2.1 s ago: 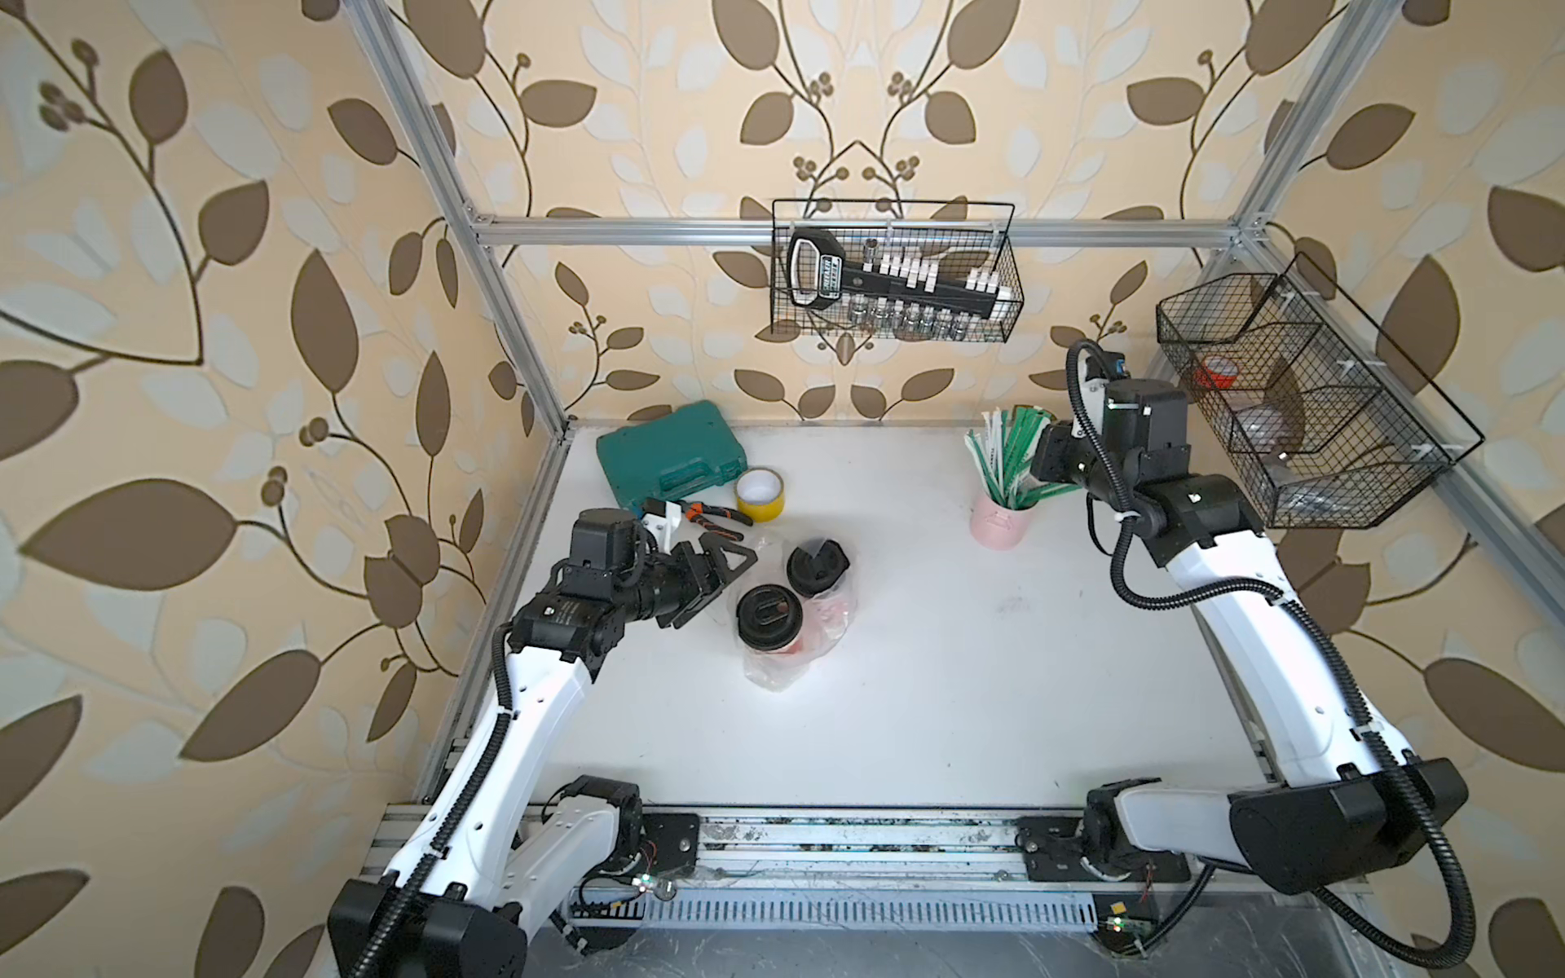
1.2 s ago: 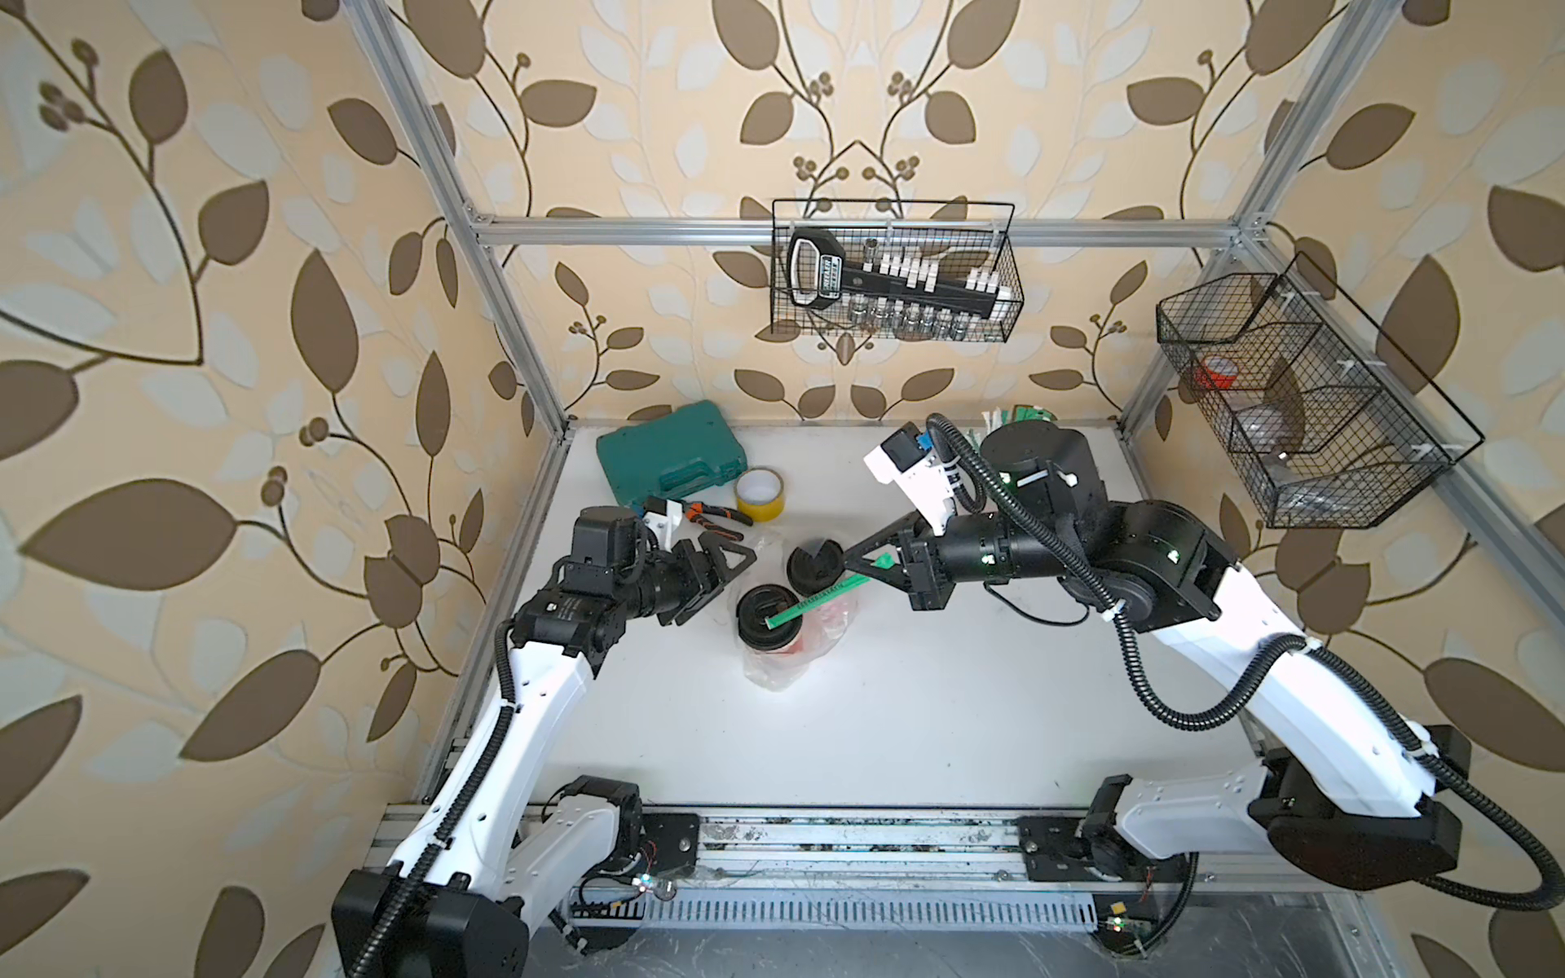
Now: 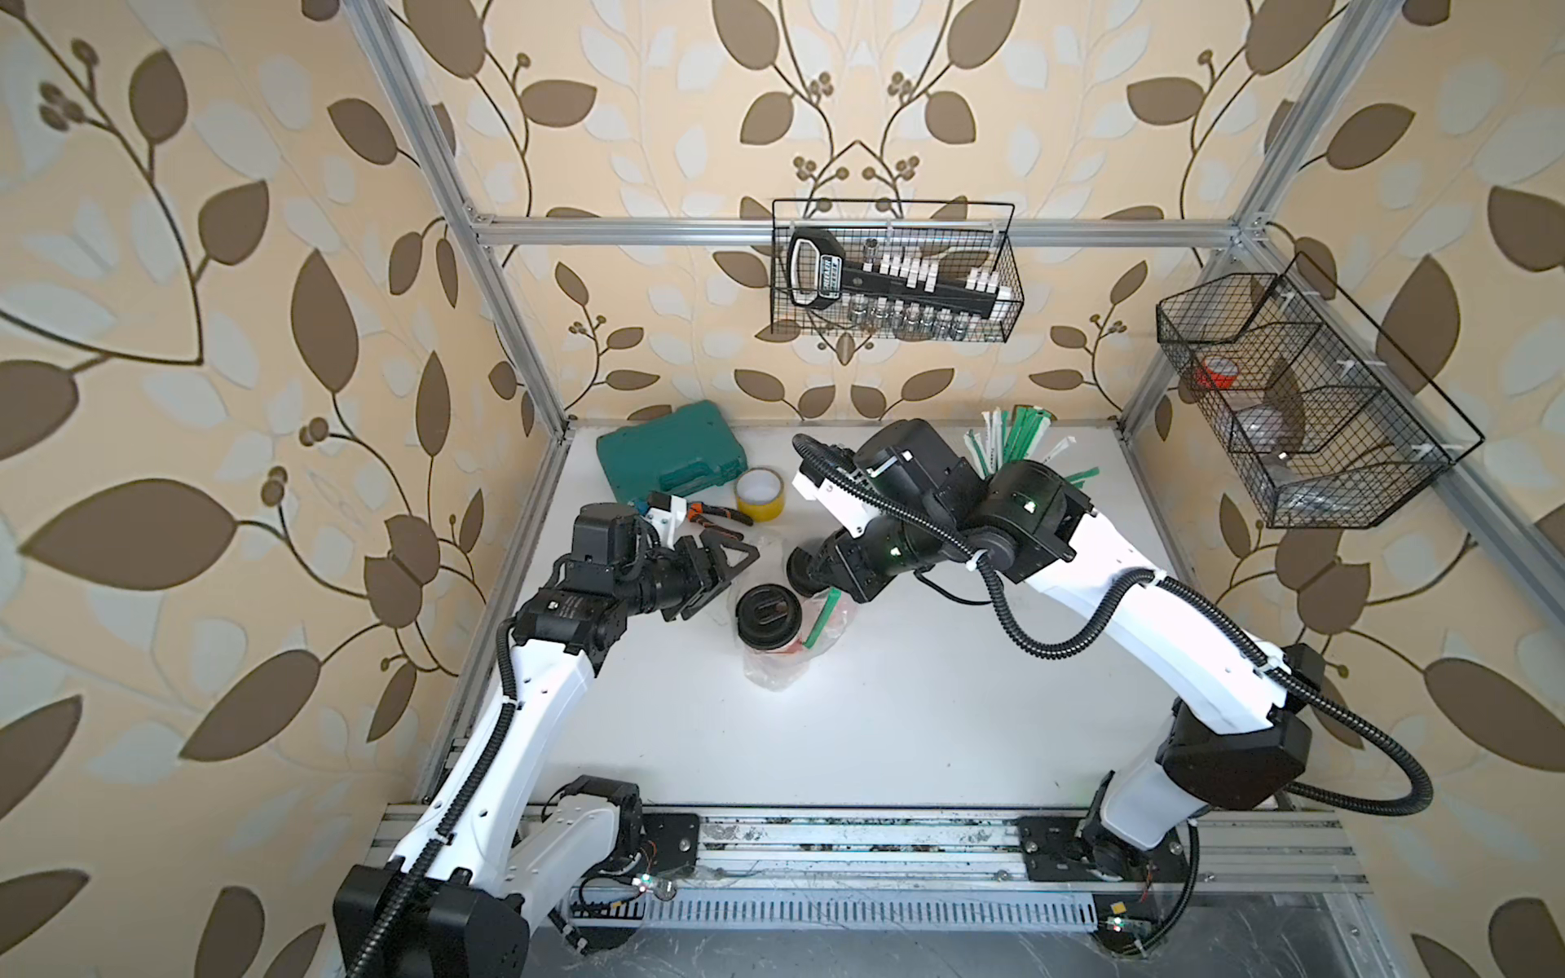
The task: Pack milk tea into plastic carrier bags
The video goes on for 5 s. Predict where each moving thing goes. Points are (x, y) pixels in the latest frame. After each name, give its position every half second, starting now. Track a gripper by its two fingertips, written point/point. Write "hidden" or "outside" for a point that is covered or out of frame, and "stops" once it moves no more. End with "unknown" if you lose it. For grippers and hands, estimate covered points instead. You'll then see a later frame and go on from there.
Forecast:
green wrapped straw: (826, 611) (802, 638) stops
white wrapped straw: (1012, 467) (1012, 467) (1012, 467) (1012, 467) (1012, 467) (1017, 452) (1025, 428) (939, 468) (829, 523) (844, 528) (853, 531)
right gripper: (819, 565)/(826, 575) (802, 570)/(814, 587) (1010, 448)/(1012, 472) (1003, 435)/(1005, 454) (992, 427)/(995, 442) (1008, 403)/(1011, 416) (1038, 367)/(1041, 377) (950, 412)/(951, 421) (831, 477)/(831, 487) stops

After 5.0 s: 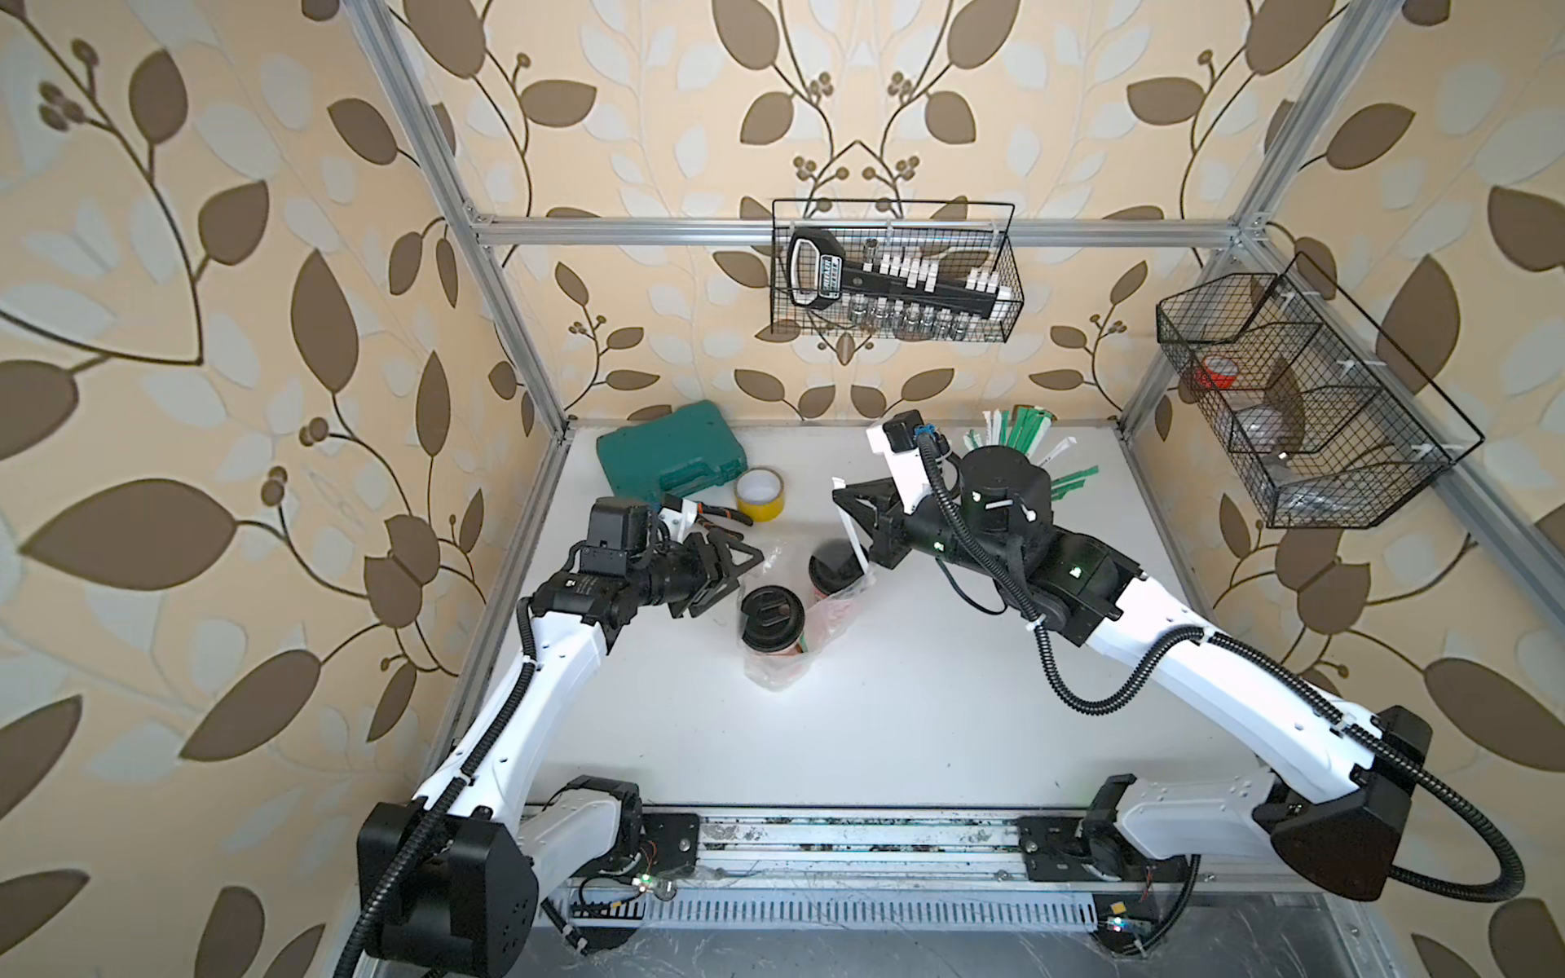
right gripper: (831, 489)/(834, 499) (829, 487)/(829, 496) (832, 485)/(833, 494) (836, 486)/(839, 495) (836, 481)/(838, 491) (834, 478)/(837, 488) (836, 471)/(838, 481) (837, 468)/(839, 477) (837, 485)/(840, 494) (842, 504)/(845, 512) (847, 520)/(849, 527)

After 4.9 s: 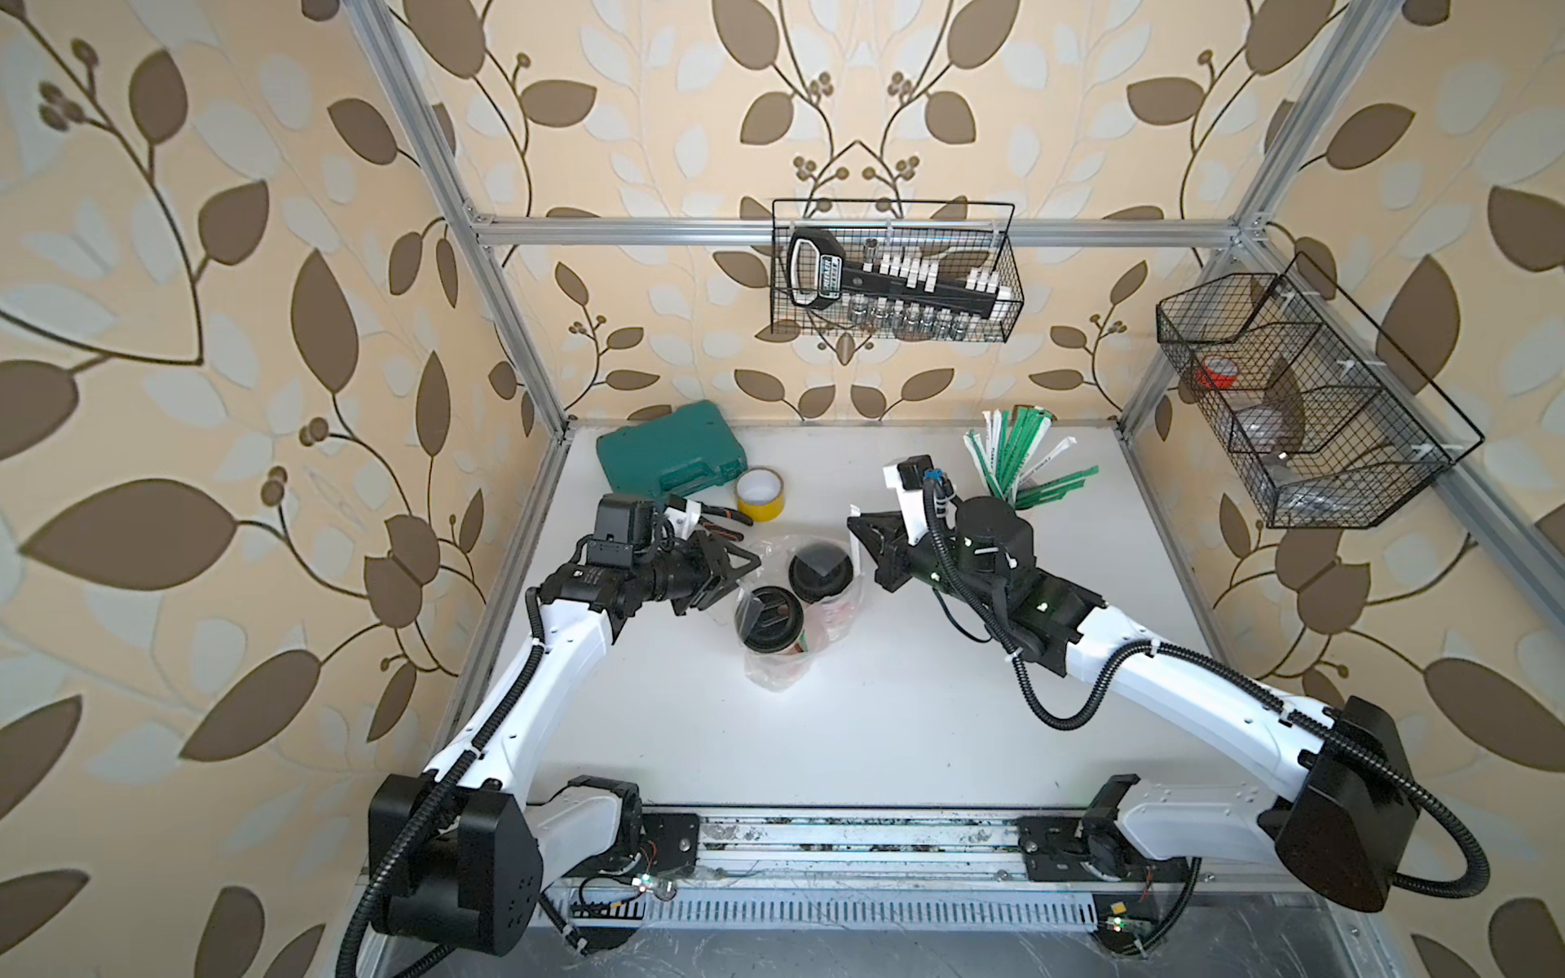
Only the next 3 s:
left gripper: (758, 553)/(763, 562) (758, 554)/(763, 564) (758, 555)/(763, 565) (760, 534)/(747, 560) (762, 513)/(732, 556) (681, 495)/(696, 524) (647, 588)/(662, 591)
right gripper: (846, 518)/(849, 526) (848, 524)/(851, 532) (851, 531)/(853, 538) (852, 526)/(876, 518) (853, 522)/(898, 498) (979, 495)/(992, 542) (1068, 594)/(1087, 604)

